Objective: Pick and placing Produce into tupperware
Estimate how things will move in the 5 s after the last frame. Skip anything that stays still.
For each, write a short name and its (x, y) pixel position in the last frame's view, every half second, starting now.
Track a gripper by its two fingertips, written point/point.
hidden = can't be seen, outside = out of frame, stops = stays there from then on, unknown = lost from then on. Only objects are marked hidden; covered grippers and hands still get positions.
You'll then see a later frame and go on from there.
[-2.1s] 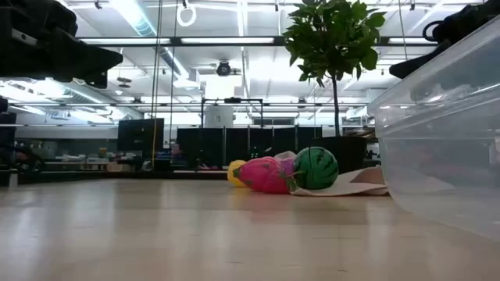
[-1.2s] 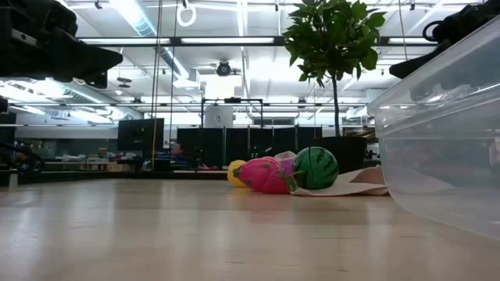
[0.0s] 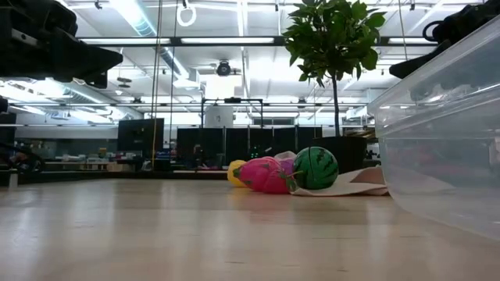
robot's left gripper: (122, 58)/(120, 57) (122, 58)/(120, 57) (122, 58)/(120, 57) (122, 58)/(120, 57) (122, 58)/(120, 57) (123, 59)/(122, 58) (124, 57)/(121, 55) (123, 47)/(122, 44) (122, 11)/(121, 9) outside outside
robot's right gripper: (389, 71)/(388, 72) (389, 71)/(388, 72) (389, 71)/(388, 72) (389, 71)/(388, 72) (389, 71)/(388, 72) (389, 71)/(388, 72) (389, 70)/(388, 71) (386, 64)/(386, 66) (391, 34)/(391, 36) outside outside

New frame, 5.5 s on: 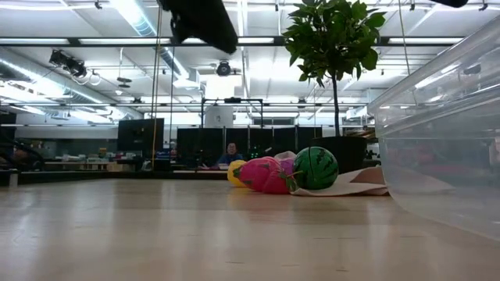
pink toy dragon fruit: (260, 174) (260, 174) (260, 174) (260, 174) (260, 174) (260, 174) (260, 174) (260, 174) (259, 168) (262, 134) (293, 39)
robot's left gripper: (235, 51)/(238, 44) (238, 76)/(243, 62) (241, 89)/(242, 79) (250, 133)/(245, 133) (256, 133)/(253, 131) (265, 147)/(264, 148) (262, 165)/(262, 167) (263, 171)/(262, 174) (261, 172)/(262, 173) (261, 138)/(262, 135) (280, 49)/(284, 30)
robot's right gripper: outside outside outside outside/(437, 9) outside/(435, 15) outside/(430, 18) outside/(430, 17) outside/(430, 17) outside/(431, 16) outside/(431, 16) (470, 22)/(455, 43)

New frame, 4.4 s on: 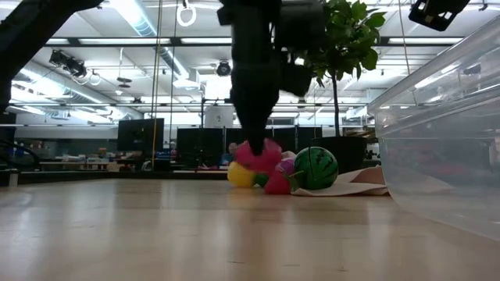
pink toy dragon fruit: (257, 155) (284, 48) (329, 4) hidden hidden (491, 11) (497, 0) (415, 23) (412, 18) (437, 73) (476, 168)
robot's left gripper: (258, 153)/(258, 153) (281, 57)/(285, 40) (323, 14)/outside outside outside (472, 17)/outside (475, 1)/outside (381, 31)/(437, 5) (376, 30)/outside (395, 64)/(460, 34) (405, 62)/(496, 19)
robot's right gripper: outside/(431, 16) (466, 16)/(450, 39) (462, 29)/(451, 48) (463, 47)/(459, 61) (461, 42)/(461, 57) (460, 41)/(456, 56) (459, 39)/(452, 54) (457, 39)/(451, 53) (453, 39)/(448, 53) stops

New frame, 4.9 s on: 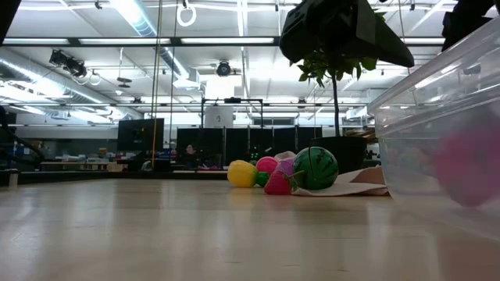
pink toy dragon fruit: (472, 165) (494, 176) stops
robot's left gripper: (407, 59)/(498, 15) (362, 2)/outside outside outside outside (222, 20)/(224, 12) (228, 102)/(233, 96) (232, 93)/(232, 91) (243, 118)/(241, 115) (243, 143)/(238, 144) (242, 156)/(234, 159)
robot's right gripper: (452, 38)/(446, 52) (452, 38)/(446, 52) (445, 40)/(439, 52) (444, 40)/(439, 52) (444, 39)/(439, 52) (434, 32)/(430, 46) (411, 26)/(412, 42) (394, 38)/(400, 51) (394, 37)/(400, 51) (396, 38)/(401, 51) (399, 37)/(403, 51)

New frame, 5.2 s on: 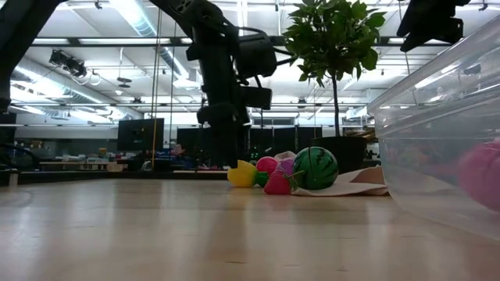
yellow toy pineapple: (246, 174) (246, 174) (246, 174) (247, 175) (244, 149) (267, 62) (300, 7) hidden hidden hidden hidden
robot's left gripper: (244, 161)/(237, 167) (247, 173)/(240, 180) (248, 176)/(242, 183) (247, 177)/(244, 182) (245, 160)/(244, 162) (258, 78)/(262, 67) (316, 0)/outside outside (404, 13)/outside (408, 50)/(458, 10) (416, 65)/(472, 21)
robot's right gripper: (399, 37)/(403, 51) (399, 36)/(403, 50) (399, 36)/(403, 50) (399, 36)/(403, 50) (399, 36)/(403, 50) (403, 39)/(405, 52) (423, 40)/(421, 54) (456, 27)/(454, 45) (478, 11)/(479, 34) (474, 10)/(474, 33) (469, 11)/(469, 33)

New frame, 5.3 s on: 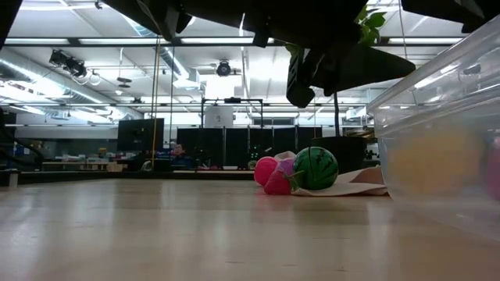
yellow toy pineapple: (437, 162) (444, 177) stops
robot's left gripper: (412, 66)/(477, 14) (418, 15)/outside (295, 64)/(322, 46) (284, 104)/(309, 84) (296, 97)/(318, 75) (297, 119)/(323, 105) (315, 127)/(343, 110) (309, 129)/(343, 109) (287, 157)/(330, 142) (293, 167)/(337, 152) (295, 176)/(339, 160)
robot's right gripper: (469, 10)/(469, 33) (467, 11)/(467, 33) (456, 13)/(456, 34) (446, 14)/(445, 34) (448, 15)/(443, 34) (448, 15)/(444, 35) (449, 16)/(444, 37) (449, 17)/(444, 37) (451, 16)/(446, 36) stops

